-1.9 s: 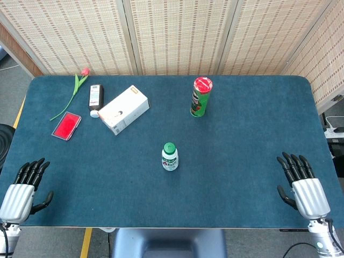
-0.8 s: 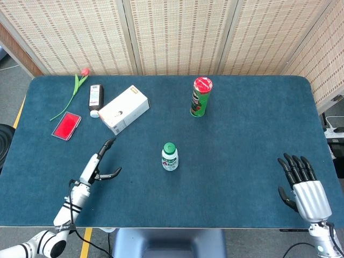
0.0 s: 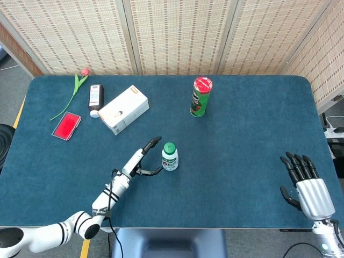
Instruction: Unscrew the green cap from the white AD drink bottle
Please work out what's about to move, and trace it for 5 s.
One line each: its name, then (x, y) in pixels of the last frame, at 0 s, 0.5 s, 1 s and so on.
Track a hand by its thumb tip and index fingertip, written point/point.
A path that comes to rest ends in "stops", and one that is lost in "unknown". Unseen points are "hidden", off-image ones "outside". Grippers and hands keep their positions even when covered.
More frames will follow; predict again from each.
white AD drink bottle: (170, 159) (170, 159) (171, 160) (168, 158) (166, 159) (165, 160) (170, 163) (175, 167) (176, 167) (180, 169) (183, 172)
green bottle cap: (170, 148) (170, 148) (171, 151) (165, 146) (165, 146) (166, 146) (172, 149) (180, 153) (181, 154) (184, 156) (187, 159)
left robot hand: (162, 167)/(161, 138) (171, 164)/(171, 138) (176, 164)/(174, 141) (174, 159)/(172, 143) (174, 160)/(173, 146) (174, 160)/(174, 147) (179, 164)/(178, 149) (185, 168)/(184, 152) (186, 169)/(185, 153) (190, 171)/(188, 155) (193, 174)/(190, 157)
right robot hand: (282, 187)/(281, 157) (287, 184)/(288, 154) (288, 182)/(290, 152) (273, 175)/(271, 146) (238, 161)/(229, 139) (216, 155)/(203, 141) (208, 157)/(195, 145) (202, 159)/(191, 147) (199, 159)/(190, 150) (196, 160)/(188, 150) (191, 163)/(182, 153)

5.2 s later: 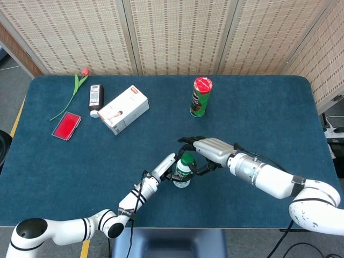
green bottle cap: (187, 159) (188, 160) (189, 161) (187, 159) (193, 163) stops
right robot hand: (190, 165)/(180, 155) (198, 154)/(188, 143) (202, 161)/(191, 150) (202, 163)/(193, 154) (197, 163)/(187, 155) (199, 161)/(188, 152) (206, 163)/(196, 155) (207, 163)/(197, 156) (205, 162)/(194, 155) (203, 163)/(193, 157) (203, 166)/(195, 164)

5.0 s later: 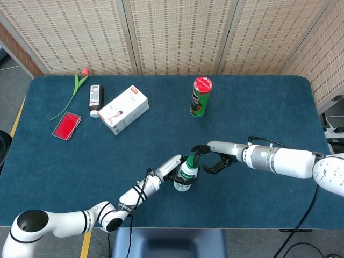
white AD drink bottle: (186, 176) (184, 175) (184, 175) (185, 177) (187, 177) (188, 177) (183, 175) (179, 168) (166, 159) (154, 155) (150, 156)
green bottle cap: (192, 162) (191, 162) (191, 162) (193, 163) (194, 162) (197, 163) (198, 162) (193, 197) (169, 216) (147, 234) hidden
left robot hand: (197, 179)/(194, 160) (195, 178)/(193, 160) (195, 178)/(193, 160) (196, 180)/(194, 161) (198, 180)/(194, 160) (199, 181)/(196, 161) (196, 179)/(194, 159) (190, 172)/(187, 152) (177, 162)/(173, 144) (164, 158)/(160, 141) (159, 160)/(156, 143)
right robot hand: (203, 166)/(195, 164) (206, 156)/(195, 147) (210, 161)/(200, 154) (209, 163)/(200, 160) (207, 163)/(199, 158) (203, 166)/(193, 158) (201, 168)/(193, 164) (206, 157)/(195, 140) (214, 147)/(202, 125) (221, 145)/(210, 121) (224, 145)/(213, 121)

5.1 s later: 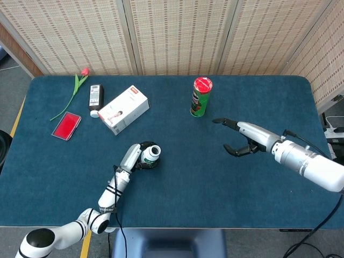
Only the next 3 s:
white AD drink bottle: (150, 156) (152, 158) (151, 157) (147, 156) (143, 156) stops
left robot hand: (159, 161)/(156, 144) (161, 162)/(159, 134) (159, 161)/(158, 132) (157, 160)/(153, 131) (153, 160)/(148, 129) (136, 158)/(130, 125) (98, 161)/(92, 128)
right robot hand: (224, 145)/(213, 121) (226, 145)/(214, 121) (225, 145)/(213, 121) (224, 145)/(213, 121) (224, 144)/(213, 121) (229, 144)/(219, 118) (252, 150)/(245, 122)

